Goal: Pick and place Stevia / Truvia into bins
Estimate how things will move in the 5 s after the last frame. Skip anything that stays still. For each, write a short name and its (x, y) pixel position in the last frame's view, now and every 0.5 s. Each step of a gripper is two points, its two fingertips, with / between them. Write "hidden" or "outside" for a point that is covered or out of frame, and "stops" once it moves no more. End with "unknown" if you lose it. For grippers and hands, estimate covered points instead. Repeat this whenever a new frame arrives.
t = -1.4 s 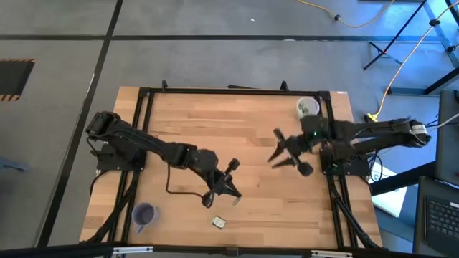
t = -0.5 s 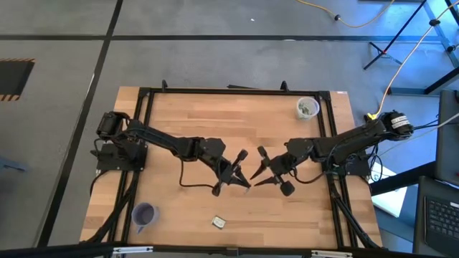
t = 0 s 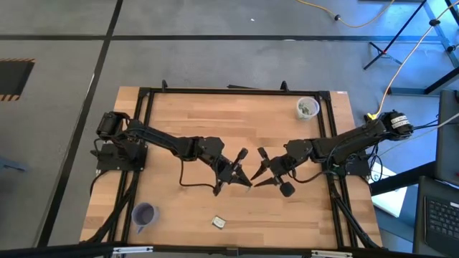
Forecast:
robot's left gripper: (251, 185)/(251, 186) (253, 183)/(253, 184) (254, 182)/(254, 182) (252, 168)/(250, 174) (233, 172)/(232, 177) (232, 175)/(231, 180) (232, 175)/(230, 180) (232, 175)/(230, 180) (231, 176)/(230, 180) (229, 177)/(228, 181) (223, 197)/(222, 201)
robot's right gripper: (254, 187)/(251, 181) (255, 188)/(251, 183) (254, 186)/(253, 185) (255, 184)/(255, 183) (294, 123)/(295, 122) (308, 108)/(308, 108) (307, 111)/(307, 110) (305, 110)/(306, 109) (306, 108)/(307, 108) (308, 108)/(313, 105) (287, 103)/(292, 100)

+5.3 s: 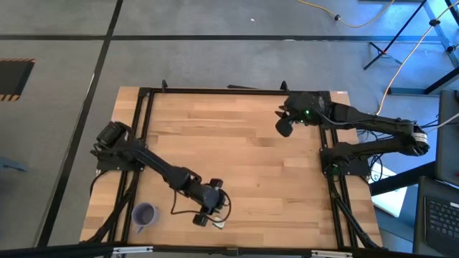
white and green sweetener packet: (219, 222) hidden hidden hidden (225, 203) (239, 162) (242, 152) (245, 152) (254, 142) (276, 115) hidden
robot's left gripper: (222, 208)/(220, 212) (219, 216)/(218, 220) (215, 213)/(214, 215) (214, 213)/(214, 213) (221, 204)/(221, 204) (235, 153)/(235, 153) (237, 151)/(237, 151) (241, 150)/(241, 150) (235, 144)/(238, 149) (221, 139)/(223, 144) (211, 137)/(212, 141)
robot's right gripper: (276, 112)/(280, 107) (274, 113)/(278, 108) (274, 113)/(278, 108) (274, 113)/(278, 109) (271, 121)/(273, 115) (256, 154)/(255, 148) (247, 158)/(246, 151) (245, 156)/(245, 152) (249, 151)/(249, 150) (292, 107)/(292, 107) (305, 109)/(305, 109)

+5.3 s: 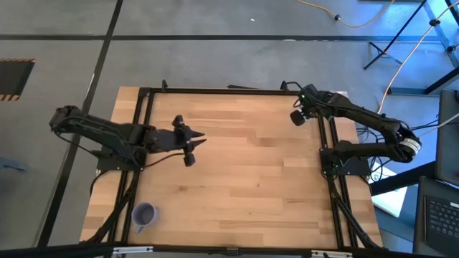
robot's left gripper: (205, 135)/(207, 139) (193, 130)/(195, 134) (189, 131)/(191, 135) (188, 133)/(190, 136) (188, 133)/(189, 136) (182, 128)/(184, 131) (179, 129)/(180, 132) (179, 130)/(180, 132) (175, 121)/(176, 123) stops
robot's right gripper: (305, 111)/(306, 111) (306, 110)/(307, 110) (305, 108)/(305, 108) (305, 109)/(306, 108) (308, 107)/(311, 106) (293, 110)/(296, 108) (282, 122)/(284, 119) (281, 132)/(282, 129) (286, 126)/(288, 123) (291, 123)/(294, 121) (291, 123)/(294, 121)

